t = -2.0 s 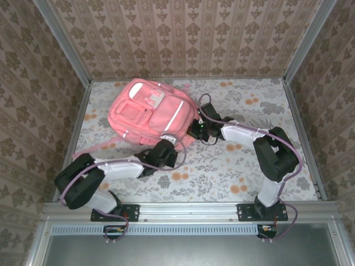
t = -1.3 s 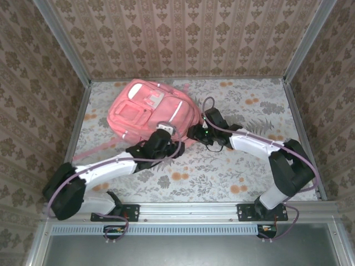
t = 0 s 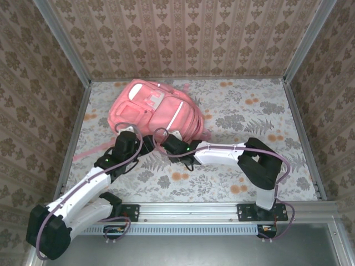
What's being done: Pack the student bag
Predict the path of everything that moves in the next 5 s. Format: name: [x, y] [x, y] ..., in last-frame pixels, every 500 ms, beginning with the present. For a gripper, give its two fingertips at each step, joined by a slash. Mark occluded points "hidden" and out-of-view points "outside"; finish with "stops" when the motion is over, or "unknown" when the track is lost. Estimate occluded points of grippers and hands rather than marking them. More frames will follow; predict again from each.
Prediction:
pink backpack: [155, 114] [155, 114] [155, 114] [151, 115] [146, 118] [142, 121] [145, 119] [148, 118] [150, 118] stops
robot's left gripper: [142, 144]/[152, 140] [141, 146]/[152, 141] [149, 159]/[156, 149] [159, 154]/[165, 146] [154, 148]/[154, 148] [134, 160]/[134, 160] [134, 162]/[134, 162] [126, 147]/[131, 143] [142, 160]/[148, 152] [163, 157]/[166, 149] [169, 150]/[171, 142]
robot's right gripper: [172, 153]/[179, 150] [177, 151]/[180, 150] [179, 151]/[179, 151] [178, 153]/[178, 153] [180, 150]/[181, 150] [184, 144]/[184, 144] [186, 141]/[187, 141] [186, 150]/[186, 150] [182, 153]/[182, 153] stops

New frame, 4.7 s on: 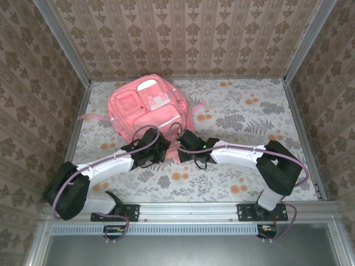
robot's left gripper: [166, 153]/[168, 146] [170, 146]/[173, 137] [176, 147]/[177, 146] [163, 152]/[163, 152] [171, 155]/[172, 149] [176, 143]/[177, 136] [179, 147]/[180, 139] [179, 145]/[179, 145] [160, 156]/[160, 156] [140, 177]/[140, 177] [154, 162]/[156, 156]
robot's right gripper: [183, 152]/[183, 152] [183, 152]/[183, 152] [185, 151]/[185, 151] [188, 148]/[189, 147] [189, 147]/[189, 147] [189, 147]/[189, 147] [189, 147]/[189, 147] [189, 147]/[189, 147] [187, 146]/[187, 146] [199, 133]/[200, 133] [196, 137]/[197, 137]

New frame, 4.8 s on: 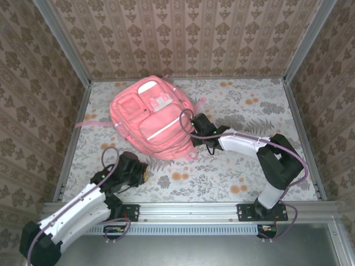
pink backpack: [153, 117] [153, 117] [153, 117] [151, 119] [148, 121] [145, 123] [144, 127] stops
robot's left gripper: [146, 174]/[147, 169] [174, 149]/[176, 141] [182, 152]/[183, 144] [180, 147]/[181, 141] [169, 149]/[169, 149] [152, 155]/[152, 155] [148, 164]/[148, 164] [145, 165]/[145, 165] [141, 166]/[141, 166] stops
robot's right gripper: [196, 136]/[197, 136] [196, 137]/[197, 137] [197, 138]/[197, 138] [197, 138]/[197, 138] [192, 141]/[193, 141] [181, 144]/[181, 144] [190, 153]/[190, 153] [180, 157]/[186, 153] [175, 152]/[178, 150] [177, 141]/[182, 142] [171, 143]/[174, 145]

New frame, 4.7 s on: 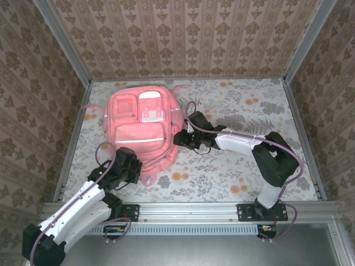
robot's right gripper: [174, 143]/[179, 144] [170, 143]/[170, 143] [161, 128]/[162, 128] [163, 125]/[163, 125] [167, 125]/[168, 126] [178, 135]/[183, 134] [166, 156]/[171, 153] [162, 158]/[167, 154] [166, 156]/[167, 156] [177, 149]/[177, 149] [183, 134]/[183, 134]

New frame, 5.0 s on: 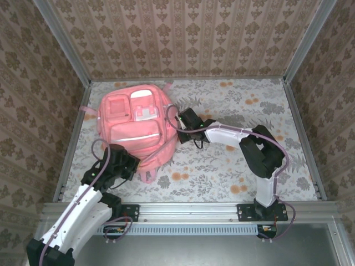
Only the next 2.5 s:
robot's left gripper: [139, 162]/[139, 162] [143, 164]/[143, 164] [146, 158]/[154, 146] [107, 128]/[125, 117] [89, 137]/[109, 130] [99, 124]/[118, 121]
robot's right gripper: [183, 134]/[183, 133] [187, 116]/[188, 116] [194, 117]/[203, 116] [220, 111]/[241, 112] [244, 127]/[264, 128] [242, 125]/[261, 127]

